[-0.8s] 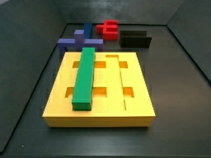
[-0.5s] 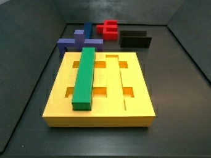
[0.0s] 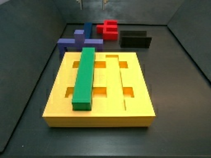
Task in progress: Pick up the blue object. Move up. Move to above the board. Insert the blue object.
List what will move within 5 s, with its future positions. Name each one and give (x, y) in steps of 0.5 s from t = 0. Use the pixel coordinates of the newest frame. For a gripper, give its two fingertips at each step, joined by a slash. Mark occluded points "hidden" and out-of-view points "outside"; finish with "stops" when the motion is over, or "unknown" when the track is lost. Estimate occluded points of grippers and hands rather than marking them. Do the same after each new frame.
blue rectangular bar: (86, 33) (86, 33) (86, 33) (86, 33) (86, 33) (85, 33) (85, 32) (85, 32) (83, 27) (80, 6) hidden
robot gripper: (81, 10)/(103, 10) (78, 21)/(99, 21) (77, 31)/(97, 31) (76, 33)/(96, 32) (76, 34)/(96, 33) (81, 35)/(90, 35) (81, 34)/(90, 34) (81, 34)/(91, 34) (79, 28)/(90, 28) outside outside

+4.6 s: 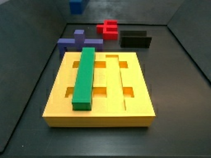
blue rectangular bar: (79, 1) hidden hidden hidden hidden (119, 20) (117, 53) (115, 69) (114, 74) (114, 76) (114, 76)
robot gripper: outside outside outside outside outside (106, 16)/(130, 17) (107, 51)/(127, 52) (106, 66)/(124, 67) (104, 70)/(123, 71) (104, 73)/(123, 73) (105, 73)/(123, 73)

